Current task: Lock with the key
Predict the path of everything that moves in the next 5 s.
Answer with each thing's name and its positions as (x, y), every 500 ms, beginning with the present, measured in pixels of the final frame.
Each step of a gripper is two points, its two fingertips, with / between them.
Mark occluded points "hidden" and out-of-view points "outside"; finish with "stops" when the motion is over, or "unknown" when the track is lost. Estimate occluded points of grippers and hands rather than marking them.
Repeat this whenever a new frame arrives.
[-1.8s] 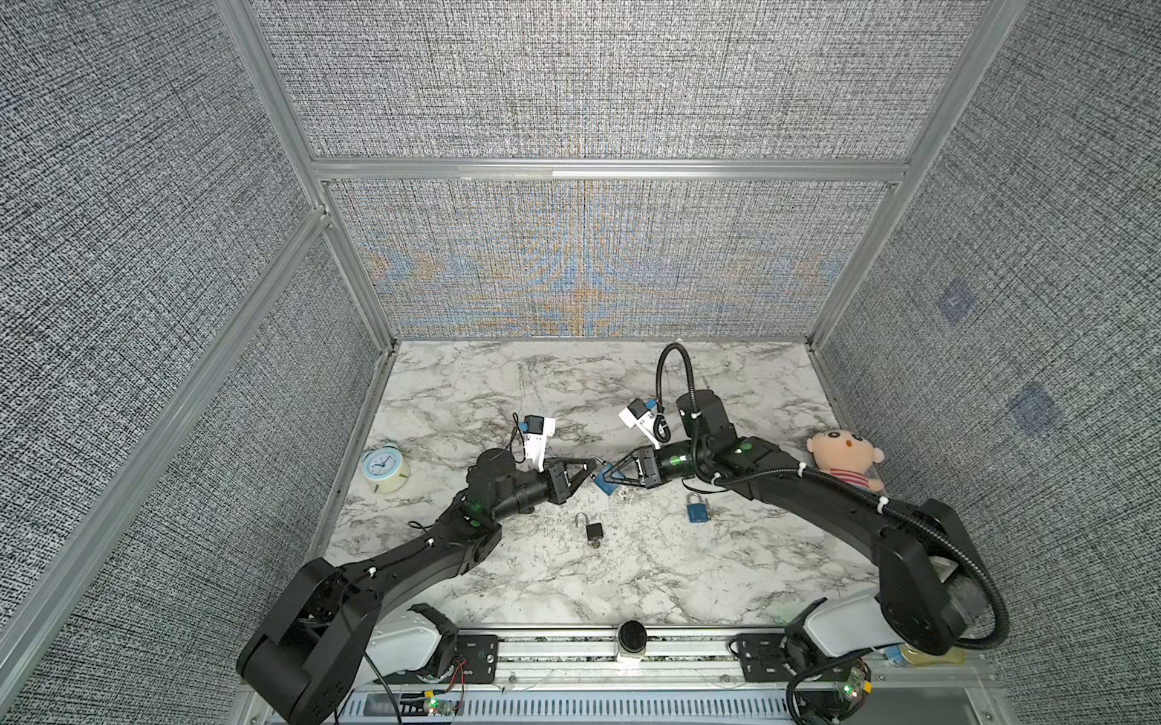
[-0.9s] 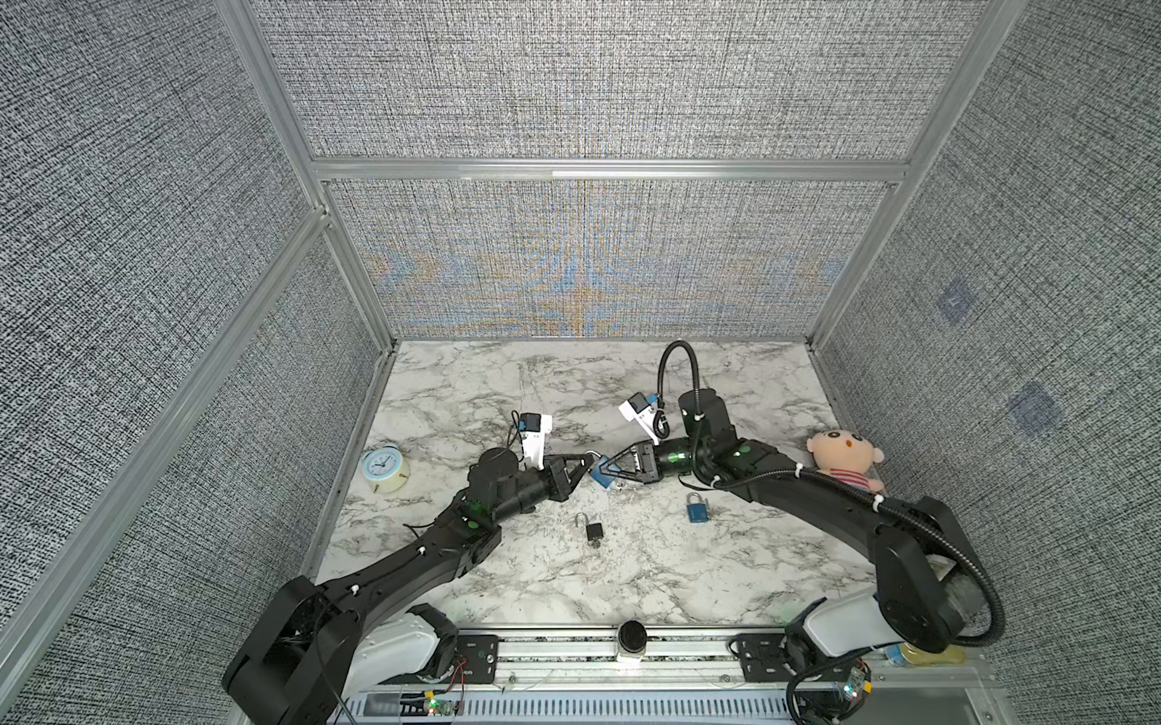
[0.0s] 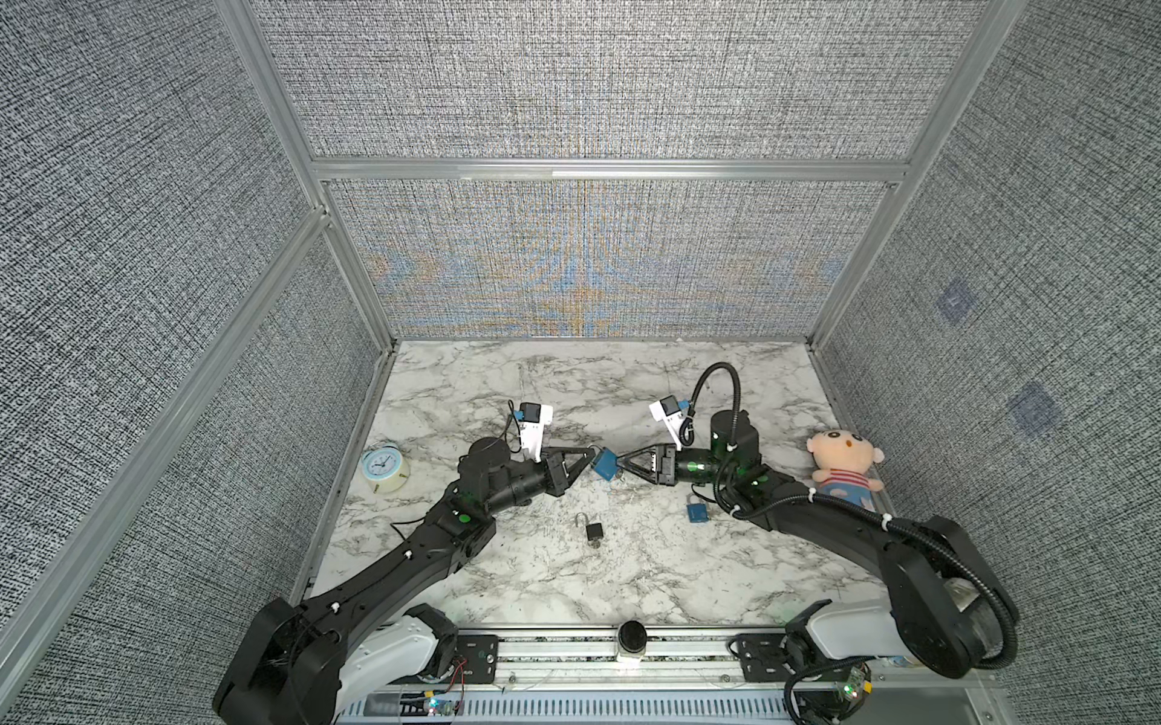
blue padlock: (604, 462) (602, 455) (602, 453) (593, 447) (590, 444) (596, 444) (621, 453) (640, 464) (643, 472) stops
silver key: hidden (617, 466) (617, 466) (619, 464) (626, 462) (649, 453) hidden hidden hidden hidden hidden
robot's left gripper: (592, 452)/(593, 452) (588, 444)/(590, 444) (586, 442)/(588, 442) (579, 440)/(580, 439) (573, 434)/(574, 433) (583, 436)/(585, 436) (616, 439)/(617, 439) (638, 448)/(640, 448) (639, 457)/(641, 457) (633, 460)/(634, 460) (619, 459)/(625, 458)
robot's right gripper: (616, 461)/(621, 460) (616, 466)/(618, 466) (616, 466)/(616, 466) (622, 466)/(623, 466) (629, 470)/(629, 470) (664, 455)/(665, 455) (698, 453)/(699, 453) (705, 461)/(706, 461) (702, 466)/(703, 466) (697, 468)/(698, 468) (691, 466)/(692, 466)

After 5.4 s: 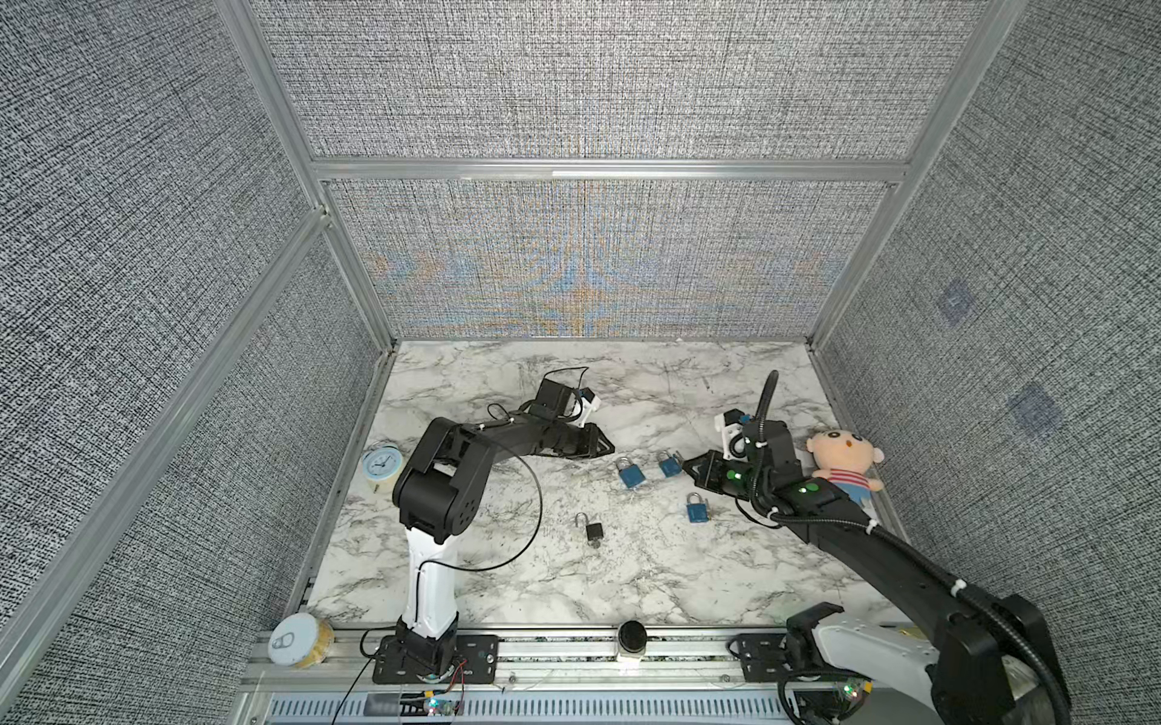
robot's left gripper: (607, 450)/(614, 449) (586, 435)/(593, 435) (565, 437)/(573, 437) (569, 435)/(577, 434) (564, 436)/(572, 435) (537, 457)/(548, 455) (527, 463)/(538, 460) (525, 466)/(537, 464) (523, 467)/(535, 465) (526, 467)/(539, 465) (535, 472)/(547, 470)
robot's right gripper: (683, 465)/(684, 466) (658, 459)/(659, 459) (648, 464)/(649, 464) (643, 467)/(649, 469) (642, 465)/(651, 467) (608, 506)/(626, 503) (581, 522)/(600, 517) (586, 530)/(604, 525) (586, 533)/(602, 529) (589, 531)/(598, 528) (591, 514)/(601, 512)

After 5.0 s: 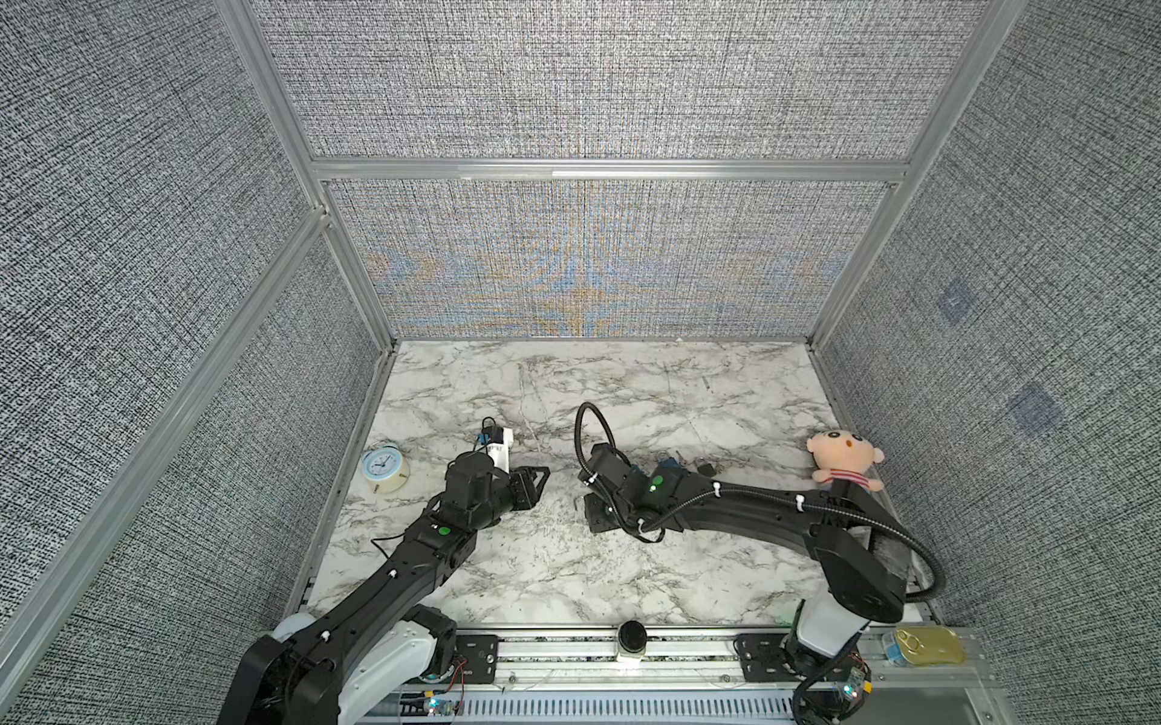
small black padlock: (588, 507) (590, 493) (588, 489) (588, 489) (588, 489) (588, 489) (586, 491) (584, 491) (582, 492) (589, 492) (577, 478)
robot's left gripper: (537, 472)/(549, 471) (566, 474)/(576, 474) (571, 477)/(580, 477) (571, 471)/(580, 472) (572, 476)/(580, 476) (576, 479)/(585, 478) (581, 476)/(588, 475) (585, 475)/(589, 475) (589, 474)/(590, 474) (584, 459)/(585, 459) (579, 449)/(580, 448)
robot's right gripper: (591, 512)/(601, 510) (591, 497)/(600, 495) (587, 492)/(597, 490) (586, 492)/(596, 490) (587, 492)/(596, 490) (587, 491)/(596, 489) (585, 493)/(594, 491) (584, 494)/(593, 492) (584, 494)/(594, 492) (598, 498)/(616, 494) (573, 481)/(590, 474)

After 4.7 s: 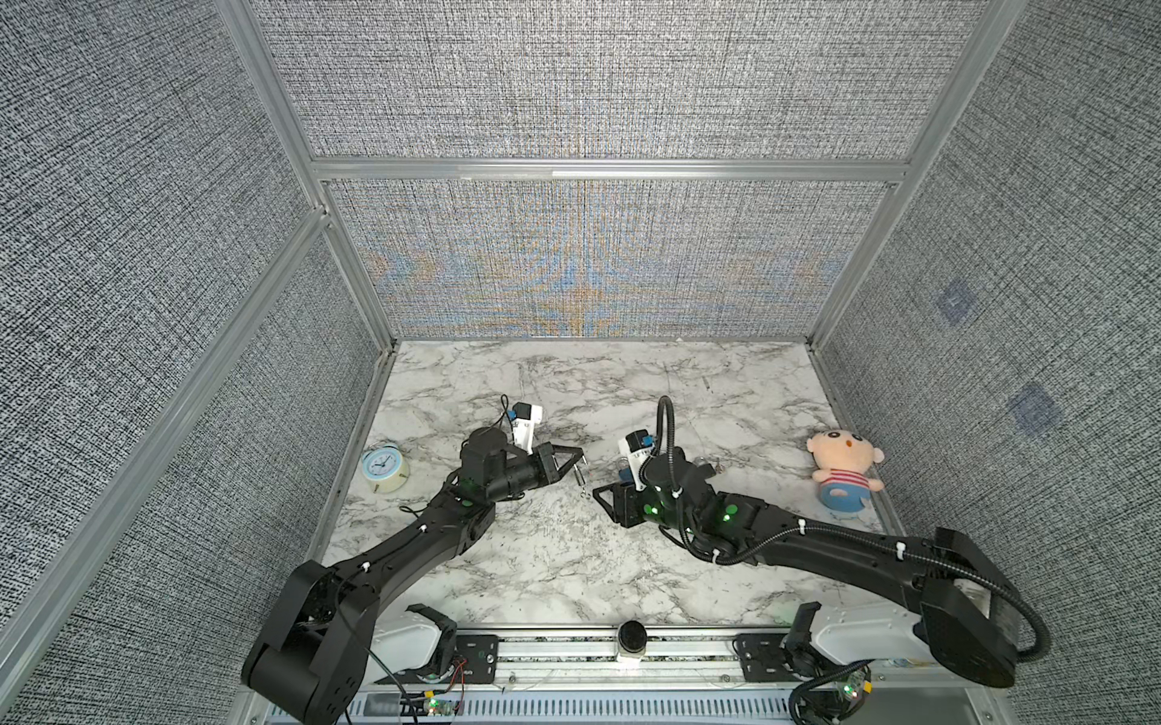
small black padlock: (595, 491) (576, 476) (576, 470) (587, 473) (592, 485) (593, 495) (596, 495) stops
robot's left gripper: (581, 453)/(582, 452) (578, 447)/(579, 447) (576, 447)/(577, 447) (552, 436)/(565, 434) (571, 445)/(581, 449) (588, 458)/(593, 462) stops
robot's right gripper: (593, 493)/(611, 488) (569, 477)/(582, 471) (574, 472)/(575, 472) (589, 472)/(591, 471) (594, 494)/(595, 493) (596, 499)/(597, 498) (601, 494)/(601, 494) stops

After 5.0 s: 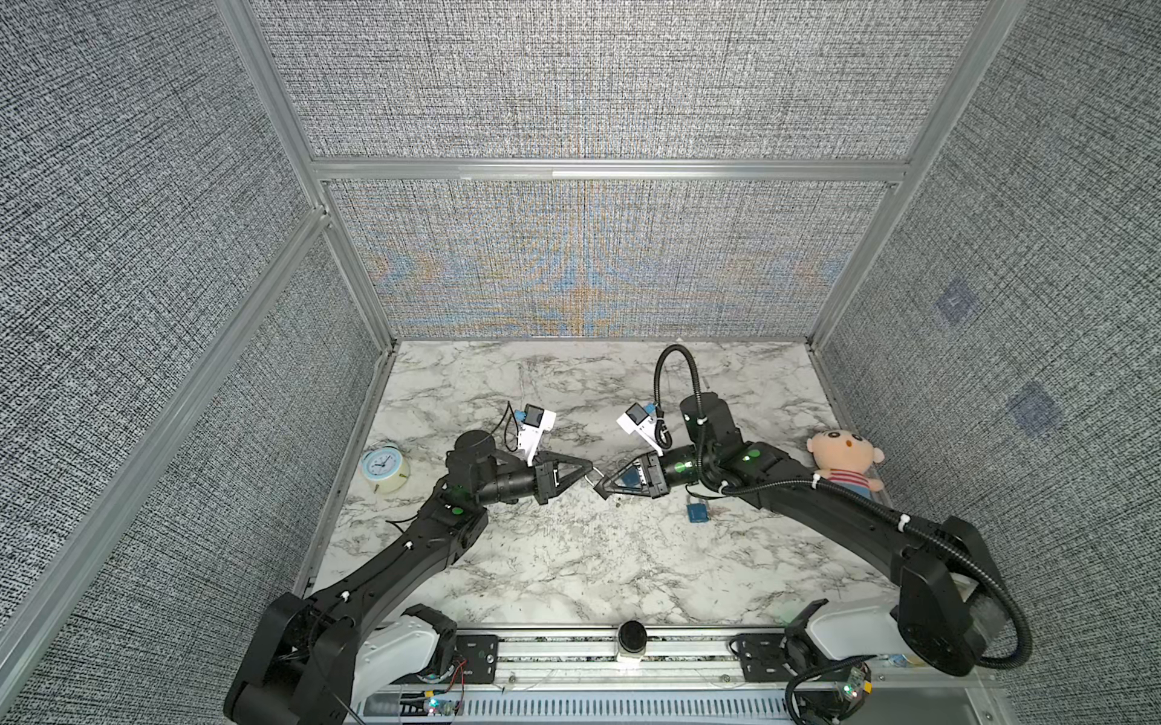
robot's right gripper: (604, 487)/(605, 486) (605, 487)/(606, 487) (605, 491)/(605, 491) (603, 489)/(603, 490) (601, 487)/(601, 487) (599, 484)/(600, 484) (593, 462)/(594, 462) (602, 461)/(604, 459) (611, 471)/(614, 465) (618, 481)/(620, 475) (616, 481)/(617, 478)

